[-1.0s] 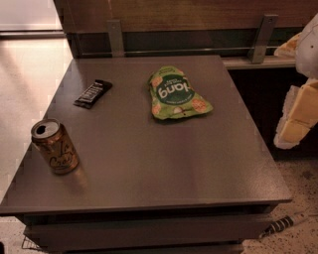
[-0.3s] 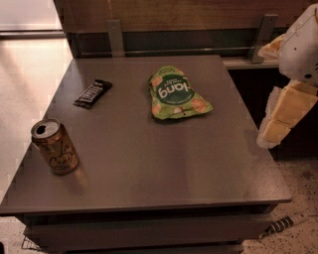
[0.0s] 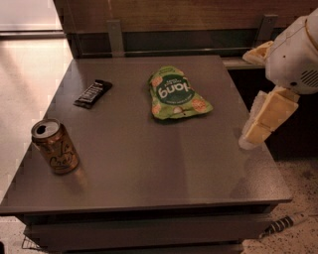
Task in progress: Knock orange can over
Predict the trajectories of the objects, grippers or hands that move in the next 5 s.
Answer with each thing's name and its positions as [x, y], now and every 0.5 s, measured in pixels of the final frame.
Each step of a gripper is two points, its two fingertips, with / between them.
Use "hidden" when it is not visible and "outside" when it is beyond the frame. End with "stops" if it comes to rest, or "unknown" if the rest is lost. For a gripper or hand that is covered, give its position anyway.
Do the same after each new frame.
robot gripper: [244, 145]/[244, 57] [212, 150]/[214, 65] [174, 152]/[181, 69] [160, 155]/[169, 74] [131, 162]/[144, 84] [107, 167]/[119, 92] [87, 175]/[100, 102] [77, 180]/[93, 105] [71, 176]/[89, 101] [65, 175]/[84, 101] [54, 171]/[72, 113]

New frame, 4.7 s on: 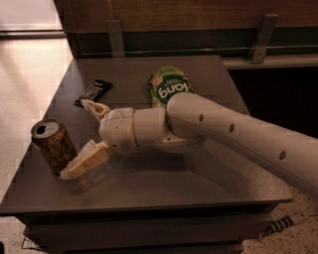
orange La Croix can: [55, 146] [55, 146] [52, 148] [50, 149] [50, 149] [60, 126] [72, 110] [79, 115] [84, 123] [88, 132] [87, 136]
robot gripper: [64, 176]/[83, 102] [50, 169]/[66, 118] [43, 164]/[56, 127] [41, 162]/[52, 129] [40, 160]/[52, 128] [52, 139]/[62, 108] [64, 122]/[72, 94] [70, 127]/[78, 99] [78, 136]/[83, 108] [84, 146]/[88, 118] [84, 151]/[88, 123]

